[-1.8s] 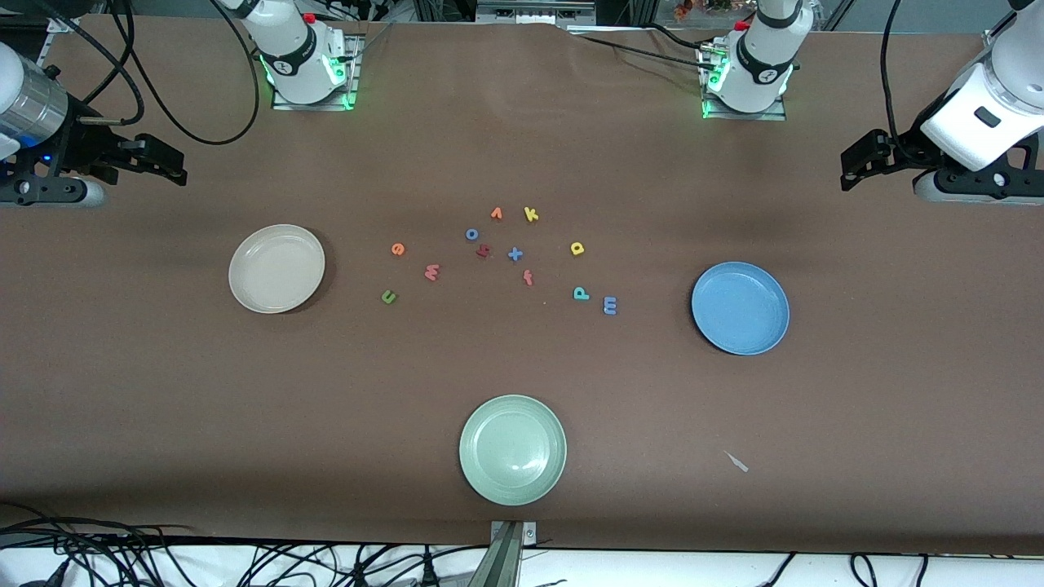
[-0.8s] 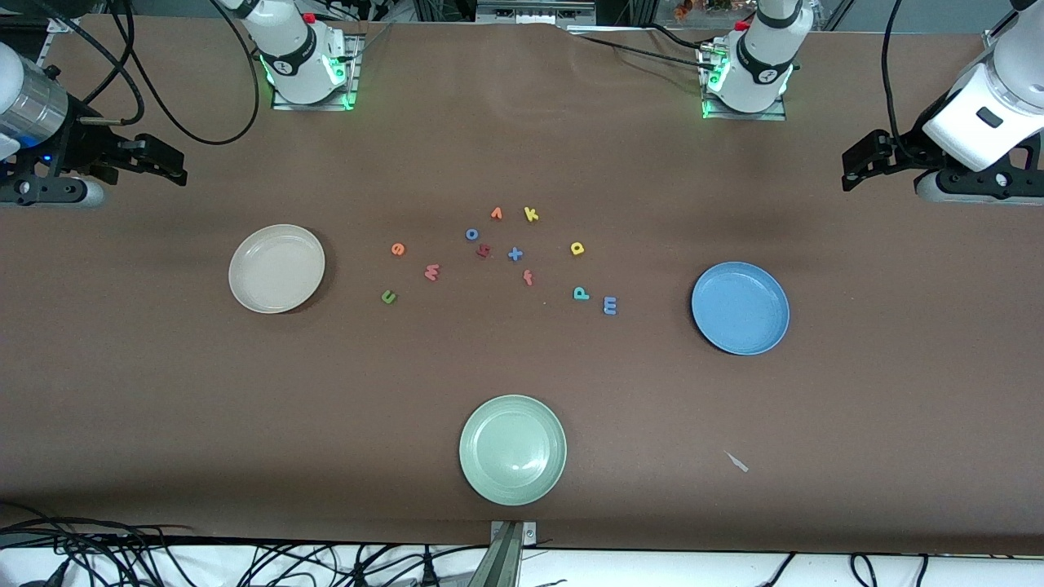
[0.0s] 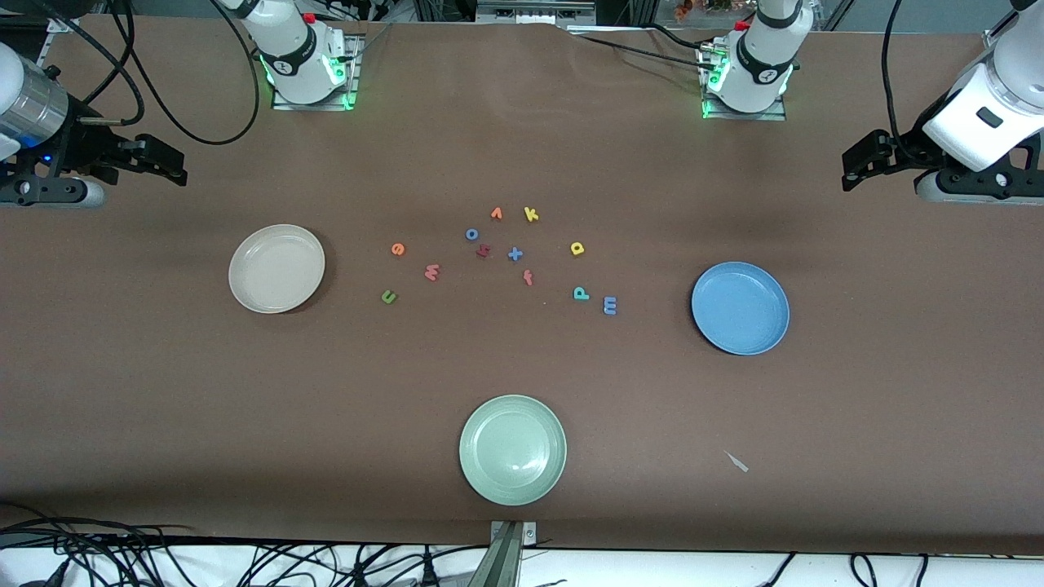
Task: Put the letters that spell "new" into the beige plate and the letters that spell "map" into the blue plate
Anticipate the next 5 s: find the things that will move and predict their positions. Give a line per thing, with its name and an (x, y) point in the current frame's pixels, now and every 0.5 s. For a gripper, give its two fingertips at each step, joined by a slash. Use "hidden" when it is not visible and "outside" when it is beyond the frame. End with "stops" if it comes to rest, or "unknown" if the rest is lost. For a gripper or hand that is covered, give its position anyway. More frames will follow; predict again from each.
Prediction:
robot's left gripper: (845, 185)/(911, 188) (845, 185)/(911, 188) (845, 185)/(911, 188) (845, 185)/(911, 188) (845, 185)/(911, 188) (845, 185)/(911, 188) (832, 195)/(896, 199) (767, 238)/(825, 247) (663, 293)/(711, 307) (615, 309)/(659, 317) (594, 304)/(636, 310)
robot's right gripper: (120, 179)/(183, 180) (120, 179)/(183, 180) (120, 179)/(183, 180) (120, 179)/(183, 180) (120, 180)/(183, 181) (119, 182)/(182, 183) (119, 182)/(182, 183) (121, 183)/(183, 184) (174, 211)/(233, 207) (259, 256)/(313, 253) (330, 286)/(373, 297)

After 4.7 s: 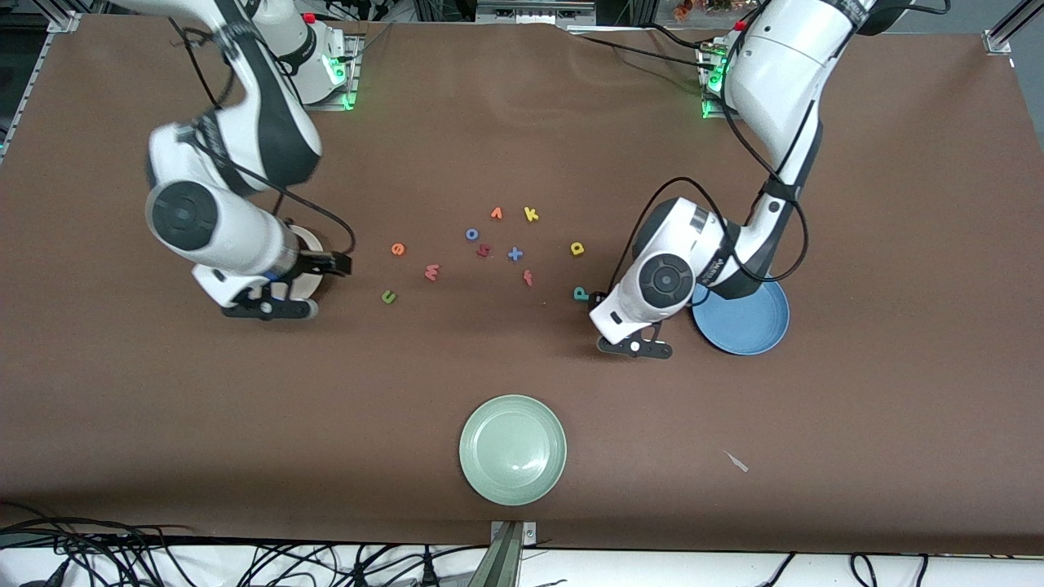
green letter n: (388, 297) hidden hidden hidden hidden hidden hidden hidden hidden hidden (276, 267)
robot's left gripper: (602, 307)/(645, 312) (599, 304)/(633, 308) (604, 306)/(628, 309) (616, 312)/(628, 313) (694, 319)/(707, 321) (723, 313)/(737, 317) (695, 311)/(737, 320) (615, 295)/(660, 291) (574, 303)/(614, 288) (565, 300)/(601, 286) (570, 298)/(596, 288)
robot's right gripper: (292, 271)/(342, 273) (342, 286)/(383, 300) (365, 288)/(403, 301) (371, 287)/(406, 301) (374, 288)/(403, 299) (376, 291)/(398, 300) (381, 295)/(394, 300) (383, 297)/(393, 301) (356, 289)/(367, 293) (288, 268)/(300, 270) (254, 257)/(269, 258)

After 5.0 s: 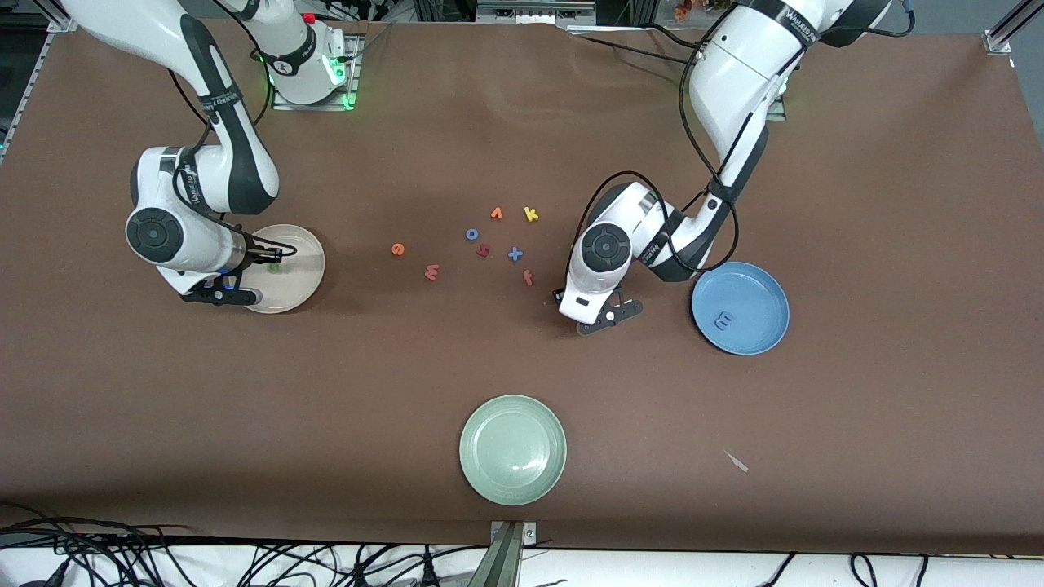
robot's left gripper: (571, 298)/(594, 288) (575, 297)/(588, 292) (580, 302)/(593, 297) (647, 310)/(662, 307) (704, 312)/(719, 312) (715, 305)/(731, 306) (700, 304)/(743, 310) (656, 284)/(701, 285) (596, 259)/(638, 253) (554, 253)/(591, 245) (556, 252)/(591, 244)
robot's right gripper: (253, 257)/(271, 259) (260, 256)/(305, 259) (293, 248)/(338, 254) (318, 238)/(363, 245) (340, 230)/(385, 236) (354, 234)/(396, 239) (365, 243)/(405, 249) (376, 244)/(416, 248) (383, 241)/(419, 243) (378, 245)/(410, 247) (382, 247)/(406, 248)

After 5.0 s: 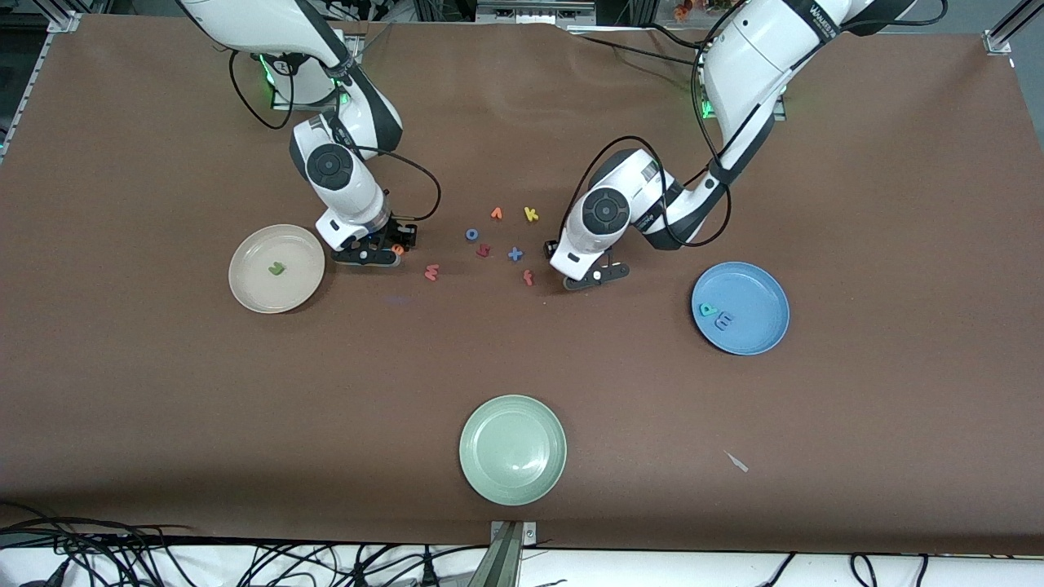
orange letter e: (398, 249) (396, 249) (395, 251) (395, 251) (393, 252) (387, 253) (342, 258) (297, 272) stops
robot's left gripper: (556, 252)/(591, 244) (566, 251)/(579, 248) (593, 253)/(605, 250) (672, 282)/(685, 282) (724, 291)/(737, 293) (714, 291)/(751, 299) (739, 289)/(793, 301) (772, 276)/(837, 285) (810, 234)/(874, 236) (830, 201)/(894, 201) (827, 195)/(891, 197)
robot's right gripper: (382, 247)/(406, 248) (385, 248)/(403, 249) (387, 248)/(401, 249) (387, 248)/(400, 249) (388, 250)/(400, 250) (383, 250)/(396, 251) (333, 255)/(346, 255) (277, 259)/(294, 258) (289, 257)/(332, 257) (361, 250)/(404, 257) (404, 262)/(443, 274)

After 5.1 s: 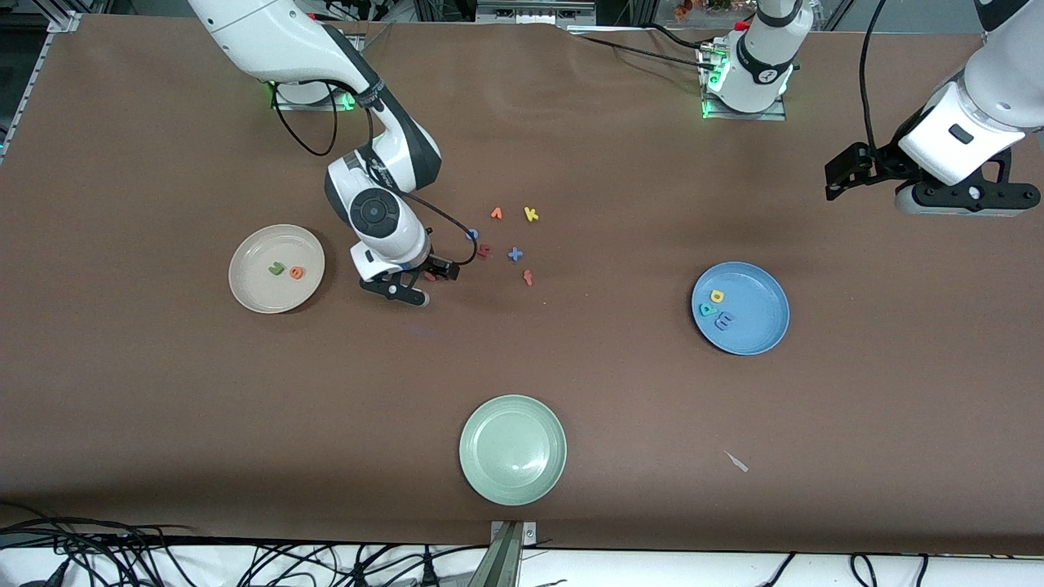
red letter w: (431, 272) (431, 272) hidden hidden hidden hidden hidden (304, 256) stops
robot's right gripper: (407, 264)/(446, 276) (412, 266)/(448, 277) (418, 268)/(445, 276) (429, 271)/(441, 275) (421, 268)/(433, 271) (333, 260)/(346, 261) (292, 260)/(305, 259) (276, 256)/(302, 252) (246, 244)/(295, 237) (224, 222)/(278, 215) (195, 203)/(253, 194)

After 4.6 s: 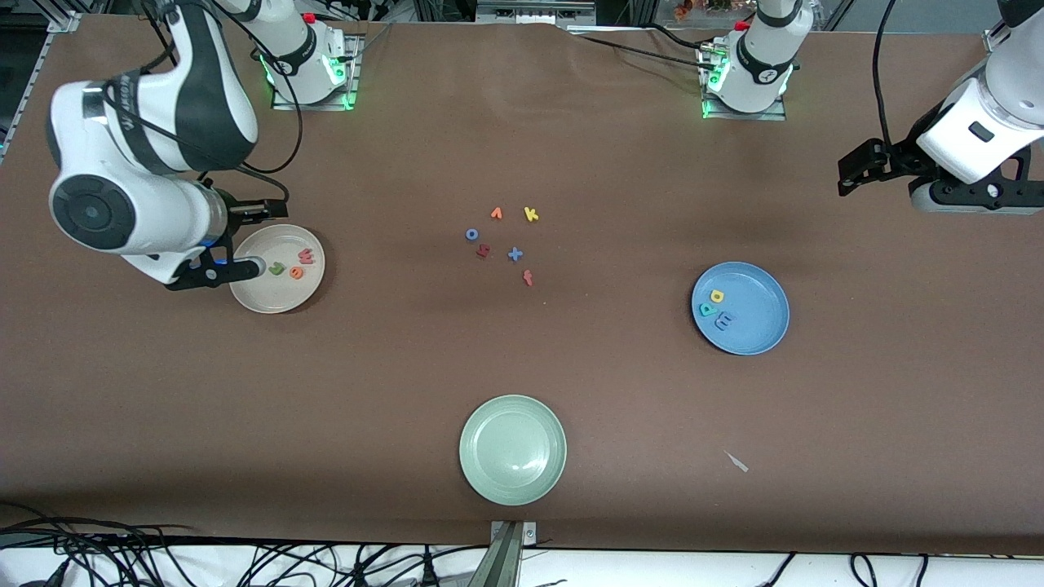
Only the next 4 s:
robot's right gripper: (221, 220)/(276, 212) (190, 199)/(247, 190) (140, 177)/(202, 171) (129, 177)/(197, 171) (117, 180)/(186, 175) (115, 184)/(182, 181) stops

